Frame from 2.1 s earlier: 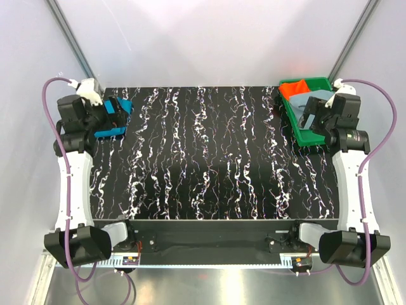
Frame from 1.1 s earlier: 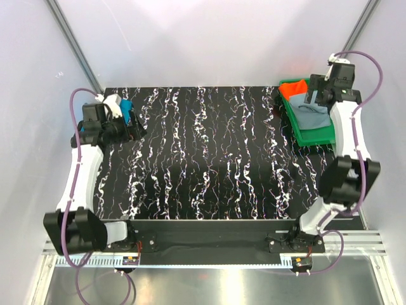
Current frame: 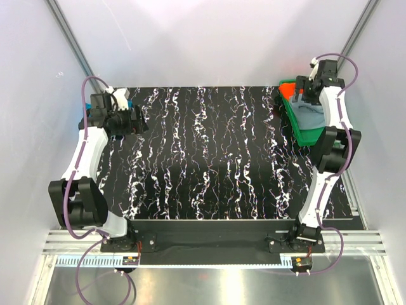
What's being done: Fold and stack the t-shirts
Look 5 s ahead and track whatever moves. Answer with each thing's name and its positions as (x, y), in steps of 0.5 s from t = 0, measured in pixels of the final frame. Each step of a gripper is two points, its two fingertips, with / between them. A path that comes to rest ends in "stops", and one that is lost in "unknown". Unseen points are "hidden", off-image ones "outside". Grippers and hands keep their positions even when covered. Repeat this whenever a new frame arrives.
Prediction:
grey-blue t-shirt: (313, 111) (313, 111) (310, 108) (199, 100) (230, 180) stops
robot's left gripper: (130, 130)/(148, 129) (132, 132)/(150, 129) (128, 132)/(145, 127) (117, 130)/(131, 120) (121, 129)/(135, 120) (162, 143)/(177, 146) (189, 157)/(201, 164) (194, 156)/(205, 163) (185, 160)/(198, 169) (148, 140)/(166, 145) (141, 139)/(160, 142)
robot's right gripper: (293, 102)/(310, 104) (296, 105)/(307, 105) (299, 94)/(299, 94) (229, 73)/(229, 73) (239, 131)/(255, 123) (281, 116)/(298, 116) (277, 124)/(293, 126) (292, 126)/(309, 129) (258, 121)/(272, 113) (230, 165)/(237, 150) (214, 187)/(215, 171)

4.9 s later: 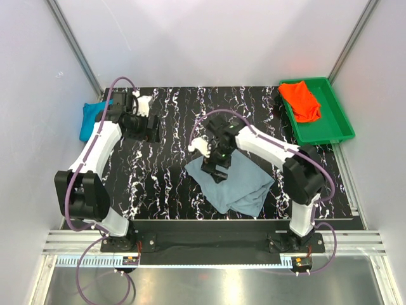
grey-blue t-shirt: (231, 179) (231, 180) (216, 166) (209, 149) (217, 148) (222, 151) (222, 151) (222, 151) (216, 153) (208, 158) (212, 168)
robot's left gripper: (141, 137)/(159, 141) (141, 142)/(160, 145) (138, 140)/(157, 142) (129, 133)/(148, 132) (131, 134)/(150, 133) (133, 136)/(151, 134) (133, 136)/(152, 135) (133, 137)/(152, 136) (133, 136)/(152, 135) (136, 130)/(154, 128) (144, 132)/(161, 131)
robot's right gripper: (217, 182)/(219, 166) (214, 180)/(215, 174) (205, 144)/(205, 144) (204, 100)/(204, 100) (252, 141)/(263, 130) (224, 99)/(236, 89) (219, 140)/(228, 135) (224, 139)/(224, 139) (216, 132)/(216, 132) (223, 157)/(223, 157) (222, 157)/(229, 145)

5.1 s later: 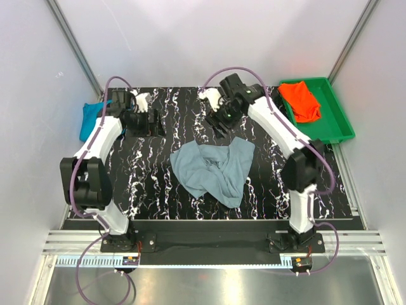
grey-blue t-shirt: (214, 170) (214, 170) (214, 170) (214, 171) (213, 157) (202, 141) (188, 134) (186, 139) (186, 139) (187, 139) (190, 139)
robot's left gripper: (149, 136)/(166, 135) (163, 142)/(179, 142) (173, 144)/(187, 145) (184, 146)/(187, 146) (183, 137)/(183, 137) (165, 96)/(165, 96) (155, 127)/(161, 129) (151, 119)/(166, 122) (173, 144)/(182, 147) (176, 154)/(185, 156) (169, 141)/(179, 143)
robot's right gripper: (217, 138)/(225, 127) (227, 144)/(236, 133) (240, 148)/(245, 142) (242, 147)/(242, 147) (244, 136)/(244, 136) (261, 103)/(261, 103) (261, 113)/(268, 109) (224, 119)/(232, 111) (207, 124)/(213, 119) (209, 134)/(215, 131) (220, 144)/(228, 141)

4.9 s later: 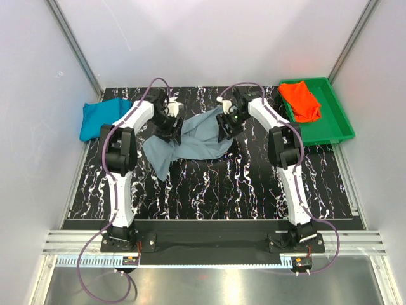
grey-blue t-shirt: (190, 139) (194, 139) (194, 139) (194, 139) (197, 140) (201, 137) (205, 139) (209, 144) (214, 144) stops
robot's left gripper: (170, 142)/(180, 144) (168, 129)/(179, 131) (166, 130)/(177, 132) (170, 135)/(181, 138) (170, 135)/(181, 138) stops
robot's right gripper: (219, 142)/(227, 140) (226, 137)/(234, 132) (219, 123)/(226, 118) (220, 127)/(226, 123) (229, 127)/(229, 127) (231, 108)/(231, 108) (229, 114)/(229, 114) (236, 108)/(236, 108) (236, 122)/(246, 118) (219, 131)/(226, 124) (225, 128)/(229, 124)

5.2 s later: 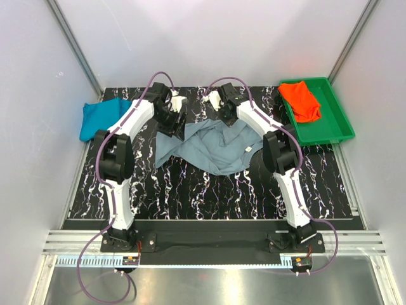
grey-blue t-shirt: (214, 144) (214, 144) (214, 144) (214, 144) (213, 139) (211, 133) (208, 127) (208, 140) (208, 147) (213, 144) (216, 142)
robot's left gripper: (172, 137)/(184, 140) (172, 137)/(184, 140) (169, 137)/(181, 141) (171, 144)/(171, 144) (170, 131)/(170, 131) (166, 111)/(166, 111) (161, 107)/(161, 107) (156, 111)/(167, 115) (178, 148)/(184, 154) (187, 169)/(193, 176) (198, 165)/(204, 172)
robot's right gripper: (229, 124)/(229, 124) (222, 127)/(229, 120) (220, 132)/(226, 126) (225, 129)/(225, 129) (228, 117)/(228, 117) (231, 110)/(231, 110) (241, 100)/(241, 100) (228, 117)/(228, 117) (218, 115)/(218, 115) (228, 109)/(228, 109) (233, 107)/(233, 107)

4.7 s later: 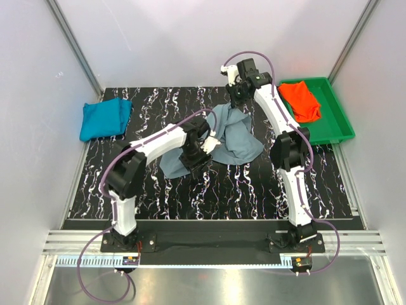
grey-blue t-shirt: (216, 142) (216, 142) (217, 141) (217, 137) (212, 139) (211, 139) (211, 139) (211, 139) (212, 137) (209, 124) (205, 107)
robot's left gripper: (190, 171)/(196, 178) (199, 163)/(205, 170) (200, 165)/(200, 165) (184, 130)/(184, 130) (158, 127)/(158, 127) (158, 120)/(158, 120) (158, 120)/(158, 120) (158, 121)/(158, 121) (159, 123)/(159, 123) (155, 118)/(155, 118) (133, 64)/(133, 64)
robot's right gripper: (232, 107)/(232, 107) (233, 107)/(233, 107) (232, 107)/(232, 107) (235, 111)/(235, 111) (236, 112)/(243, 108) (240, 118)/(250, 111) (234, 114)/(242, 108) (234, 117)/(237, 115) (235, 109)/(235, 109) (240, 87)/(240, 87) (260, 57)/(260, 57)

